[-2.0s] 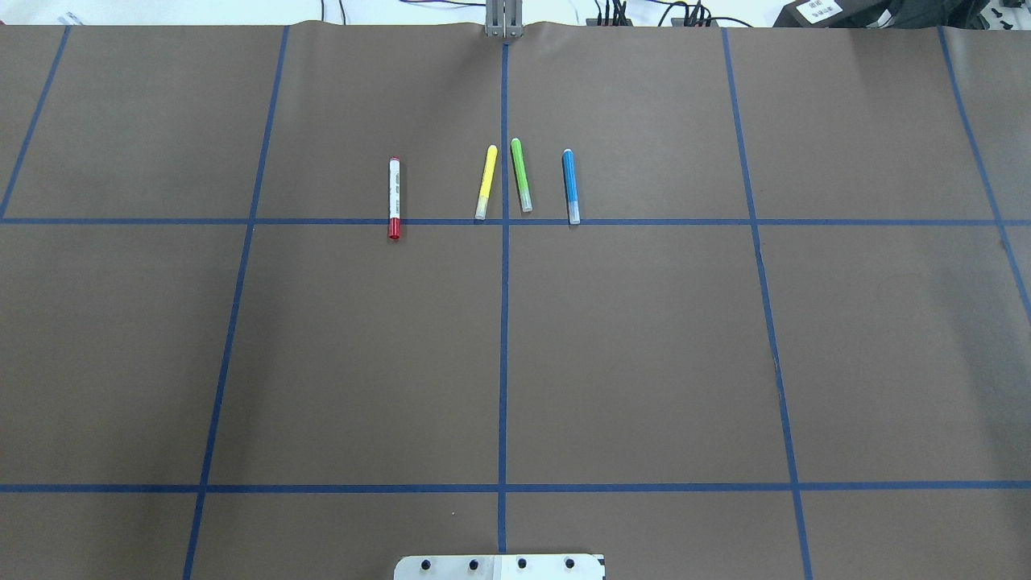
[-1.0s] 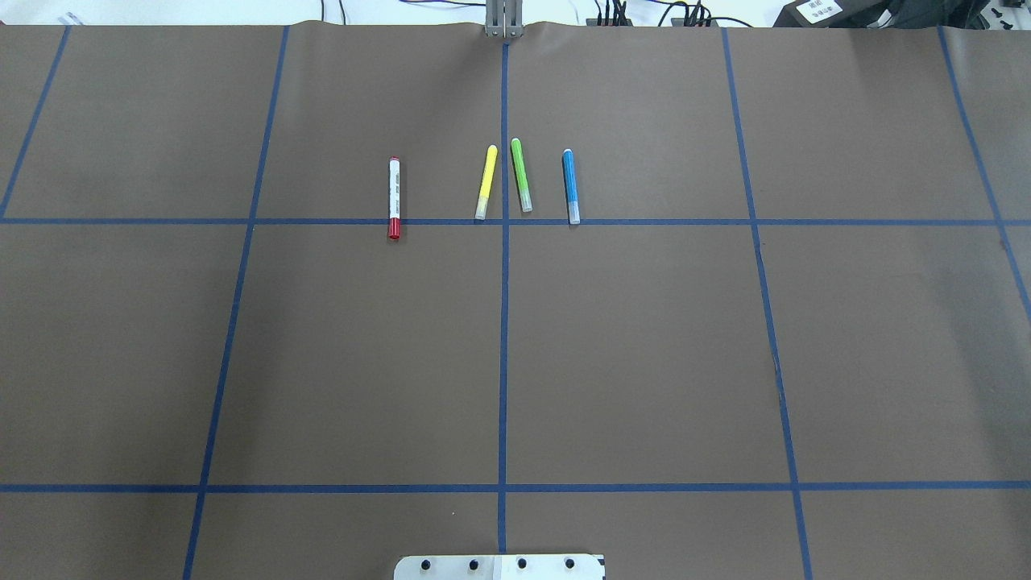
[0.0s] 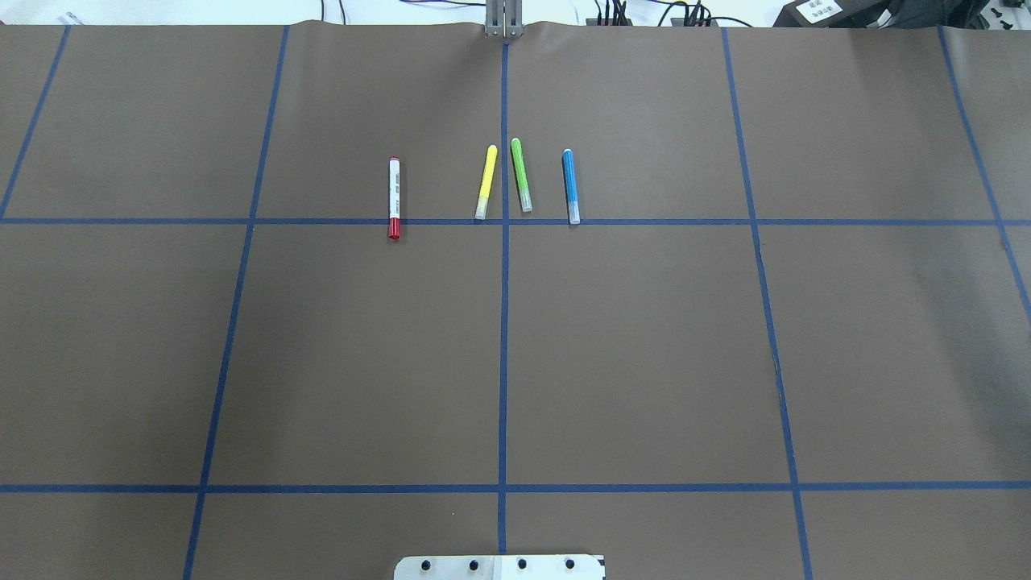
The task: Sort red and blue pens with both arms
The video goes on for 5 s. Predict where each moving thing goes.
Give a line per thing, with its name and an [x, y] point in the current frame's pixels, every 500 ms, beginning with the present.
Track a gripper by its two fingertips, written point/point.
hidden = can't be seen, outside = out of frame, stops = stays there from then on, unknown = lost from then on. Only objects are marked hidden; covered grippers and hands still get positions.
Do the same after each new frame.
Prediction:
white marker with red cap: [395, 200] [395, 200] [395, 200] [395, 200] [395, 200] [395, 200] [395, 200] [392, 200] [367, 171] [333, 127] [291, 117]
robot's left gripper: outside outside [119, 79]/[185, 87] [292, 120]/[352, 119] [349, 174]/[405, 173] [366, 198]/[415, 198] [374, 210]/[413, 210] [386, 219]/[405, 219] [392, 207]/[402, 206] [338, 148]/[349, 145] [236, 119]/[248, 118]
robot's right gripper: outside [996, 157]/outside [960, 143]/[1022, 147] [895, 137]/[954, 141] [838, 130]/[898, 133] [809, 124]/[869, 128] [802, 120]/[862, 125] [801, 120]/[861, 124] [794, 118]/[854, 122] [704, 112]/[763, 110] [628, 118]/[685, 111]

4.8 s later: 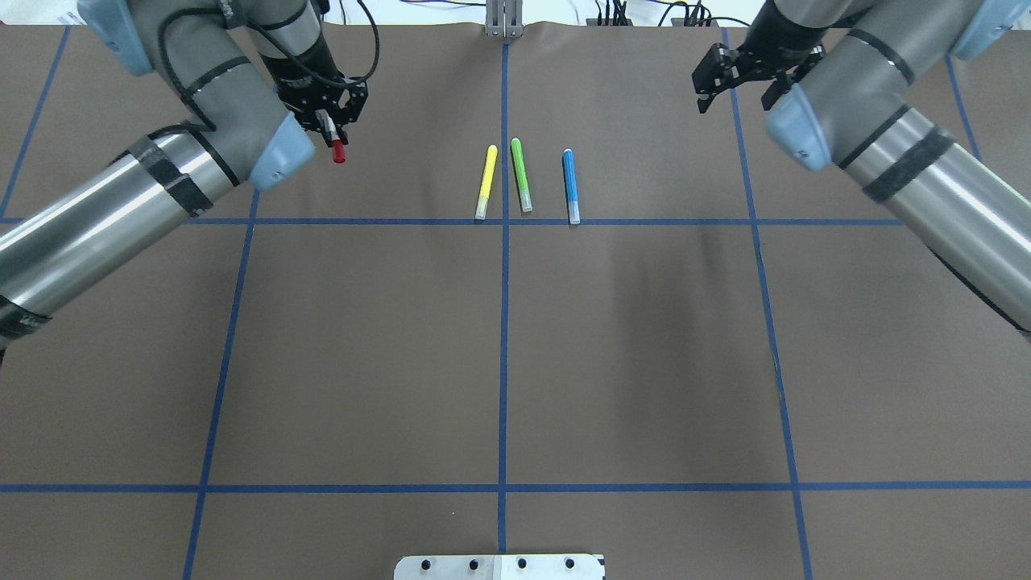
white marker with red cap: [327, 124] [251, 109] [175, 95] [113, 103] [91, 115] [83, 113] [79, 111] hidden hidden hidden hidden
robot's left gripper: [285, 127]/[296, 125] [206, 122]/[218, 121] [169, 111]/[182, 110] [108, 134]/[122, 133] [87, 144]/[101, 144] [83, 143]/[96, 142] [75, 142]/[88, 142] [72, 142]/[86, 142] outside/[3, 151] outside outside
robot's right gripper: [658, 115]/[716, 110] [597, 128]/[653, 121] [575, 164]/[629, 157] [567, 184]/[619, 179] [559, 203]/[605, 197] [558, 207]/[591, 204] [567, 208]/[580, 206] [570, 191]/[580, 190] [590, 157]/[601, 156] [640, 133]/[651, 132] [737, 96]/[749, 93]

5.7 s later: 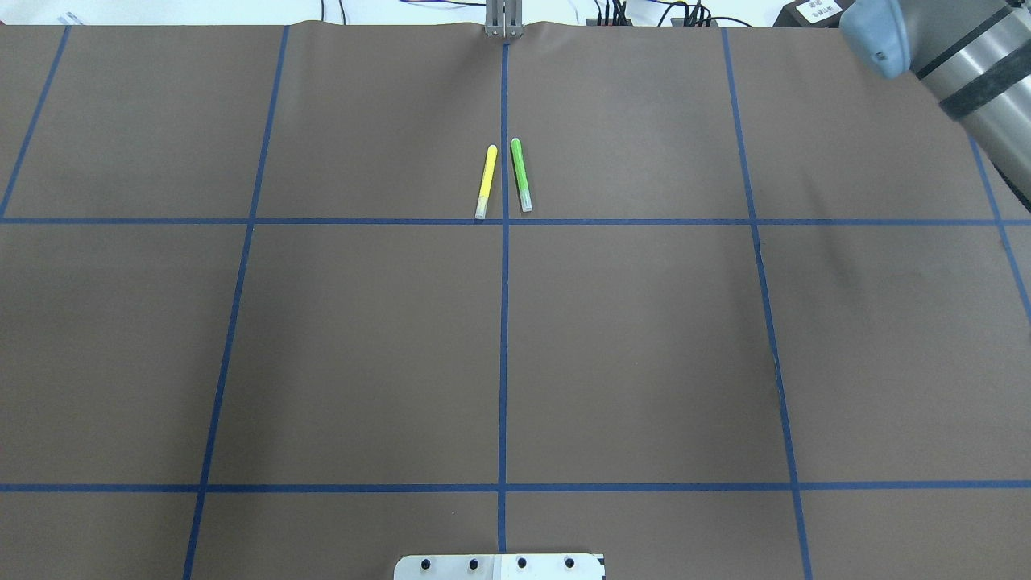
robot's right gripper: [951, 56]/[963, 47] outside outside outside outside outside outside outside outside outside outside

